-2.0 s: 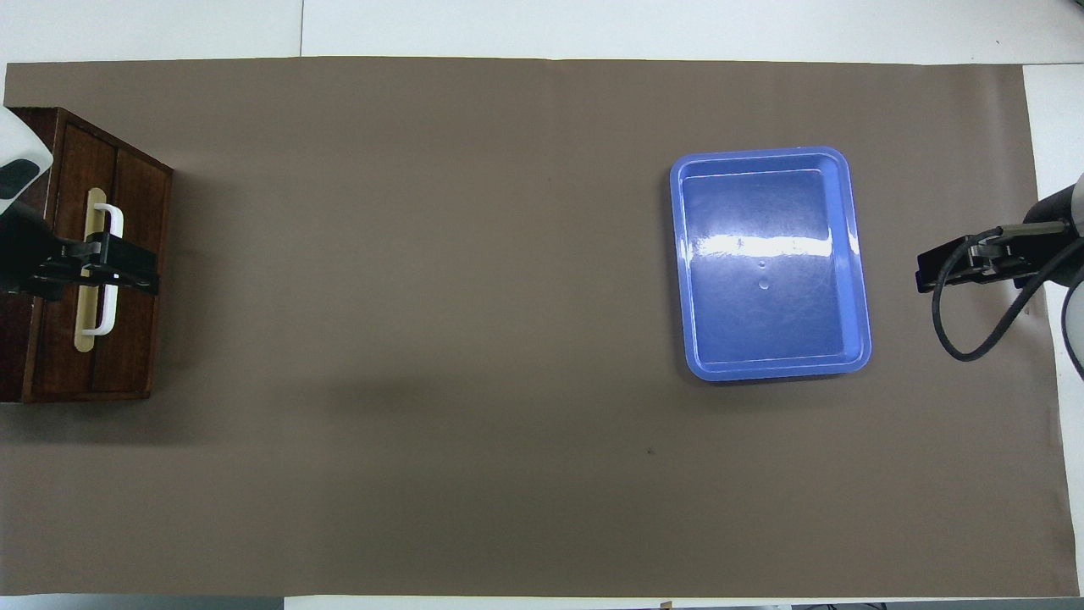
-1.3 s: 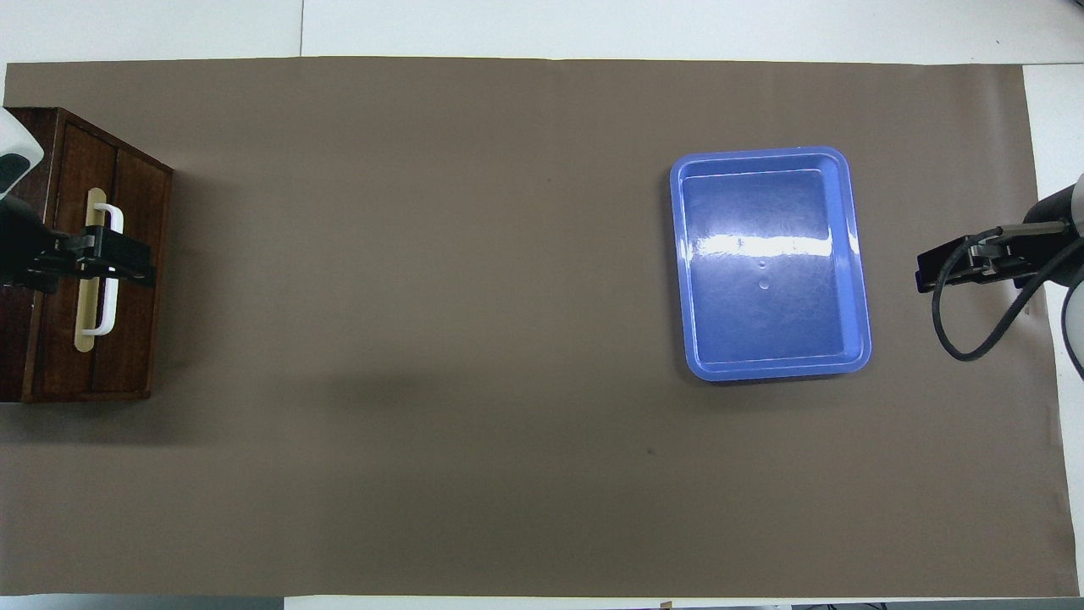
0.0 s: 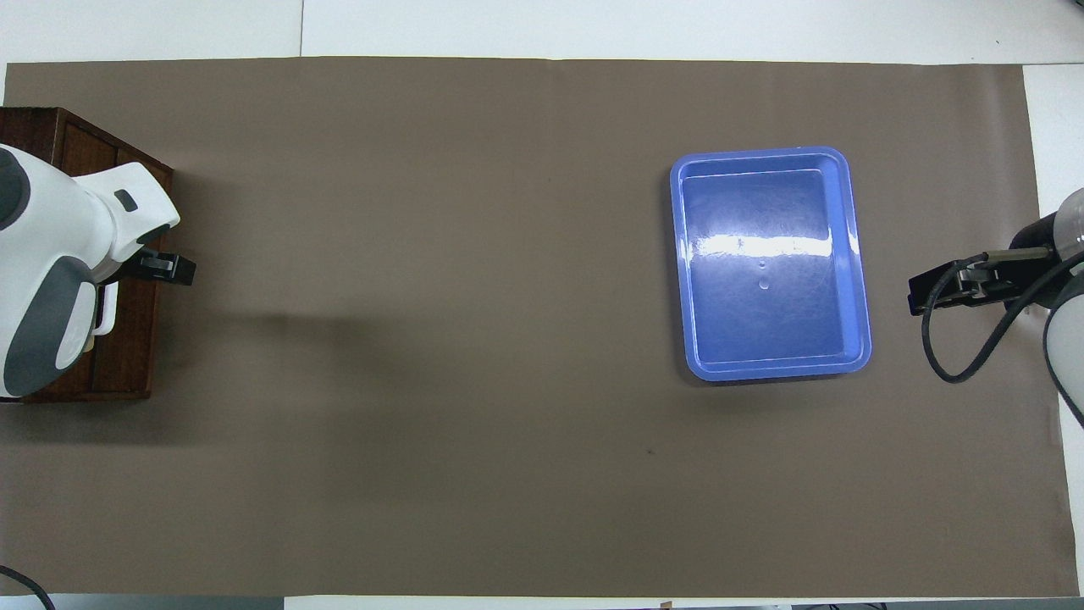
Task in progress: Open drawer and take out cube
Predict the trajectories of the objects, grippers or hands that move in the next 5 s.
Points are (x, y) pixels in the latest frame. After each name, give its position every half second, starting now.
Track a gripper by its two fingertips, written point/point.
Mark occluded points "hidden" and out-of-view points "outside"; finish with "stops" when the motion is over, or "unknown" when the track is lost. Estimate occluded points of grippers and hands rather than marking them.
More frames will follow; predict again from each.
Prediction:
wooden drawer with white handle: (44, 259) (44, 259) (44, 259) (73, 259) (108, 259) (126, 259) stops
robot's left gripper: (169, 271)/(87, 256) (170, 277)/(92, 262) (182, 281)/(109, 266) (227, 277)/(154, 266) (281, 275)/(210, 267) (298, 274)/(229, 269) (302, 269)/(232, 265) (275, 236)/(197, 238) (130, 207)/(59, 255) (91, 220)/(67, 293) (108, 237)/(97, 307)
robot's right gripper: (1005, 300)/(916, 304) (1026, 297)/(936, 284) (979, 313)/(920, 246) (818, 287)/(801, 208) (720, 255)/(719, 178) (717, 254)/(717, 179) (715, 251)/(715, 175) (712, 257)/(711, 182) (697, 263)/(695, 187) (657, 265)/(649, 187) (627, 272)/(611, 195)

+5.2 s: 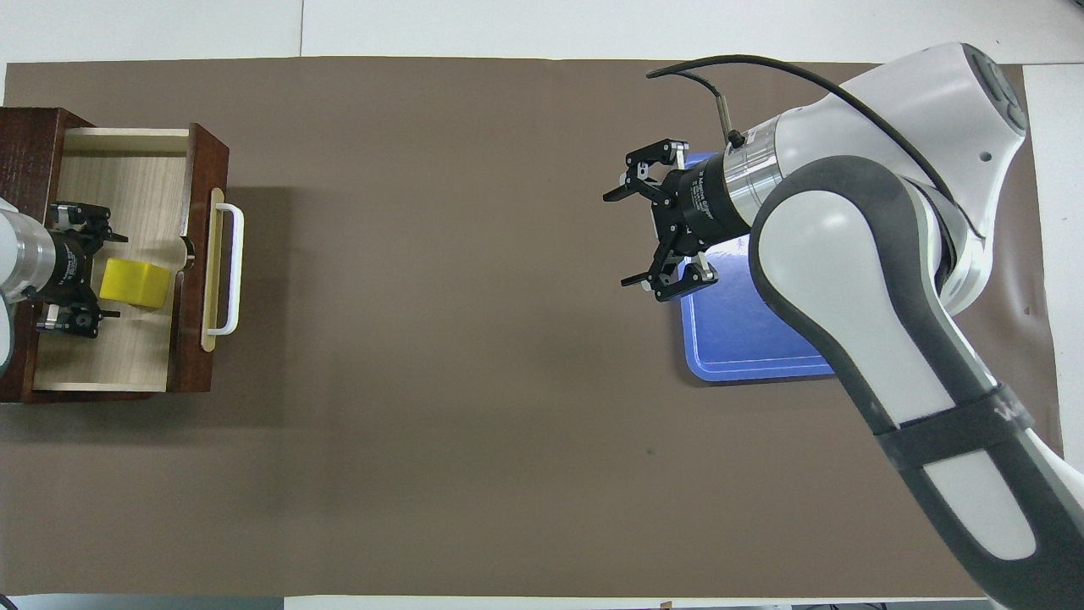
yellow cube: (135, 283) (135, 276) (183, 250) (293, 233) (399, 253) (449, 262) (457, 263) stops
robot's left gripper: (113, 238)/(106, 308) (119, 249)/(116, 289) (128, 206)/(123, 251) (281, 215)/(290, 259) (396, 242)/(407, 284) (426, 242)/(439, 284) (432, 247)/(445, 288) stops
robot's right gripper: (626, 277)/(609, 200) (627, 289)/(607, 214) (626, 289)/(607, 214) (627, 289)/(608, 214) (623, 292)/(603, 217) (589, 298)/(569, 224) (536, 297)/(517, 225) (515, 295)/(496, 226) (503, 288)/(484, 220) (485, 294)/(466, 227) (479, 283)/(467, 240)

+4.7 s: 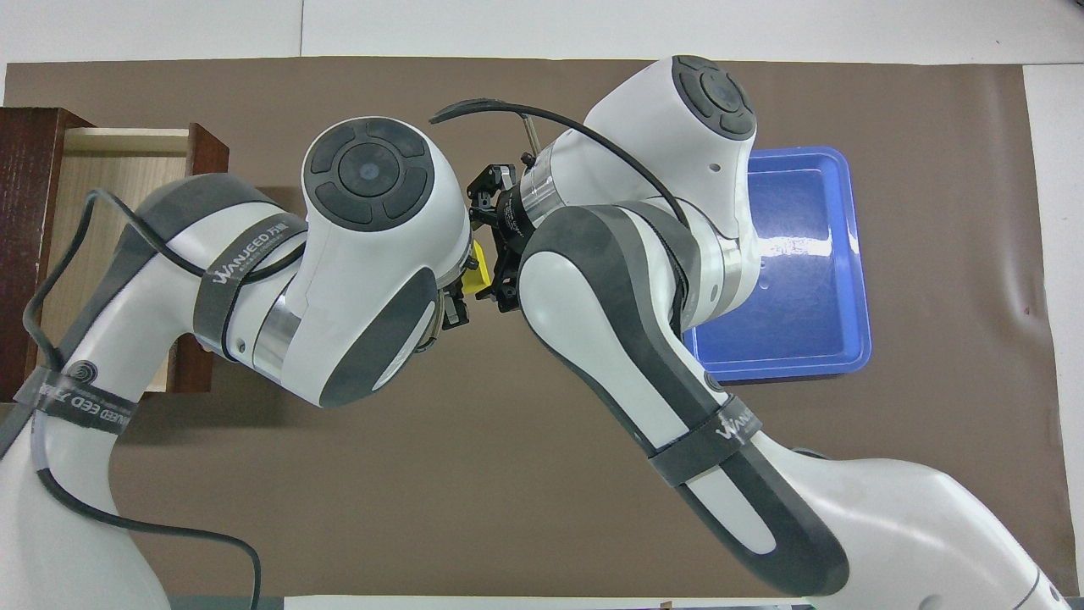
wooden drawer with white handle: (132, 259) (132, 259) (132, 259) (132, 259) (132, 259) (131, 259) (104, 259) (78, 259) (44, 259) stops
yellow cube: (464, 268) (464, 267) (495, 248) (606, 202) (740, 232) (774, 248) (767, 263) stops
robot's left gripper: (437, 251)/(450, 293) (437, 250)/(450, 291) (425, 232)/(447, 298) (312, 203)/(322, 273) (237, 198)/(235, 266) (204, 197)/(197, 266) (173, 197)/(163, 266) (102, 195)/(91, 264) (80, 197)/(69, 267) (86, 196)/(54, 266) (146, 245)/(65, 295)
robot's right gripper: (483, 291)/(466, 230) (479, 282)/(467, 240) (514, 260)/(504, 218) (645, 201)/(637, 160) (805, 235)/(801, 198) (783, 267)/(778, 233) (780, 280)/(775, 246) (782, 290)/(772, 230) (857, 271)/(835, 200) (988, 291)/(920, 229) (1022, 291)/(930, 278)

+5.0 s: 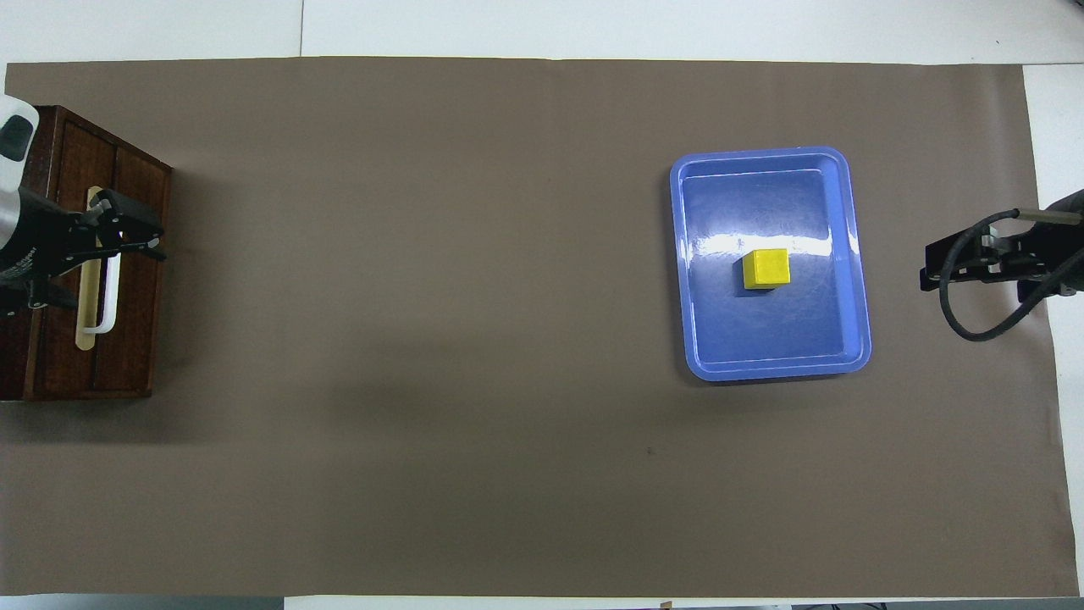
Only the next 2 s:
robot's left gripper: (151, 250)/(68, 296) (173, 274)/(84, 299) (178, 278)/(88, 299) (178, 285)/(87, 296) (170, 286)/(78, 292)

